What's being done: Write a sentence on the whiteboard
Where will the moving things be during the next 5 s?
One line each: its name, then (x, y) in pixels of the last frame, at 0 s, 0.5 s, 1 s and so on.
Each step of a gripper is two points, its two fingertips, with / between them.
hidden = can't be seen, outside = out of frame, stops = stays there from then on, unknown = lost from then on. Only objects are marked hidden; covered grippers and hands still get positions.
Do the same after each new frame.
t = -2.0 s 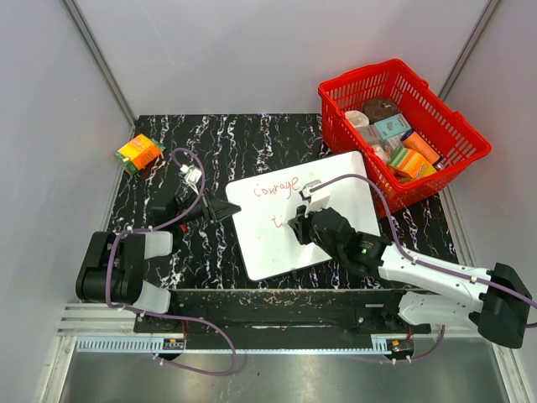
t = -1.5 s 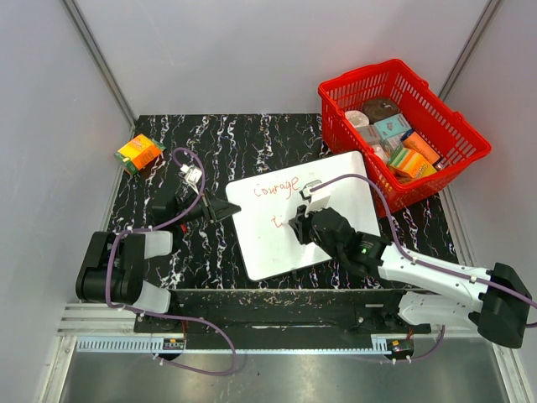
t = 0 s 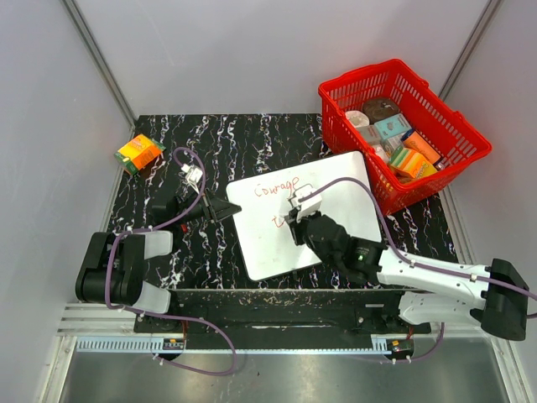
red marker: (299, 221) (297, 231) (295, 231) (291, 230) (293, 231) (295, 232) (295, 230) (294, 228) (298, 216) (292, 222) (290, 224)
robot's right gripper: (287, 216)/(290, 215) (291, 218)/(293, 217) (288, 218)/(291, 217) (284, 219)/(287, 218) (284, 223)/(287, 222) (288, 225)/(291, 224) (291, 222)/(293, 220) (285, 216)/(288, 215) (289, 211)/(291, 210) (278, 223)/(281, 221) (278, 221)/(281, 220)

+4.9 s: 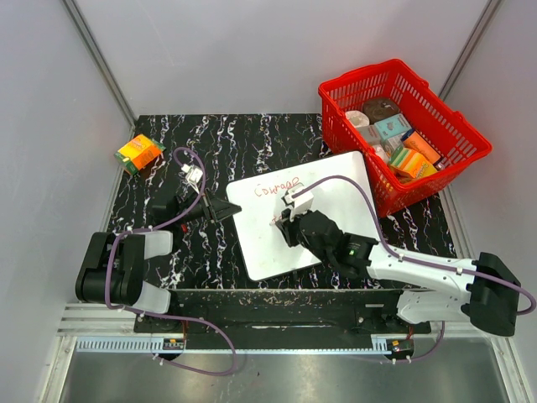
whiteboard: (305, 215) (305, 215) (305, 215) (305, 215) (305, 215) (305, 215) (305, 215) (304, 215) (301, 214) (291, 211) (291, 210)
red marker: (289, 224) (291, 222) (293, 219) (296, 216) (300, 215) (300, 215) (306, 211) (311, 209) (314, 207) (316, 211) (311, 205)
robot's left gripper: (241, 208)/(241, 208) (241, 208)/(241, 208) (241, 208)/(241, 208) (241, 208)/(241, 208) (241, 208)/(241, 208) (240, 207)/(242, 209) (241, 211)/(247, 218) (251, 237)/(255, 240) (258, 243)/(258, 243) (248, 243)/(249, 243) (249, 243)/(249, 243)
robot's right gripper: (278, 222)/(281, 220) (279, 220)/(281, 219) (281, 217)/(284, 216) (285, 213)/(288, 212) (290, 212)/(292, 211) (290, 211)/(292, 210) (296, 209)/(299, 208) (302, 207)/(304, 206) (307, 205)/(310, 204) (309, 210)/(311, 209) (303, 205)/(305, 204)

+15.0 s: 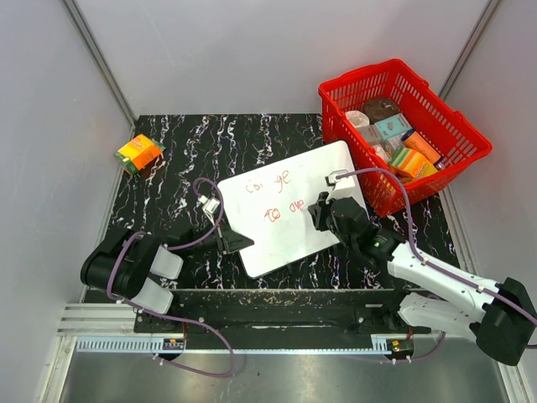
red marker: (321, 209) (325, 207) (325, 199) (324, 197) (326, 200) (327, 202) (328, 205) (330, 208) (328, 204) (330, 202) (333, 200)
robot's right gripper: (311, 207)/(313, 206) (317, 205)/(319, 204) (316, 195)/(318, 195) (315, 193)/(317, 193) (316, 195)/(319, 194) (317, 199)/(320, 199) (319, 202)/(321, 201) (321, 206)/(323, 205) (318, 200)/(321, 200) (321, 196)/(323, 196) (323, 196)/(325, 196)

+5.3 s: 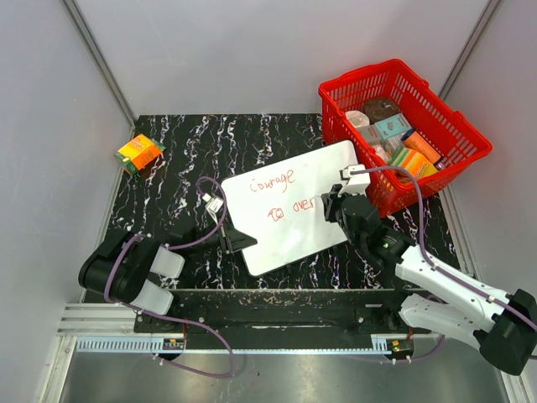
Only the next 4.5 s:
robot's left gripper: (257, 241)/(257, 241) (247, 238)/(255, 241) (234, 217)/(248, 221) (239, 204)/(242, 205) (238, 206)/(238, 207) stops

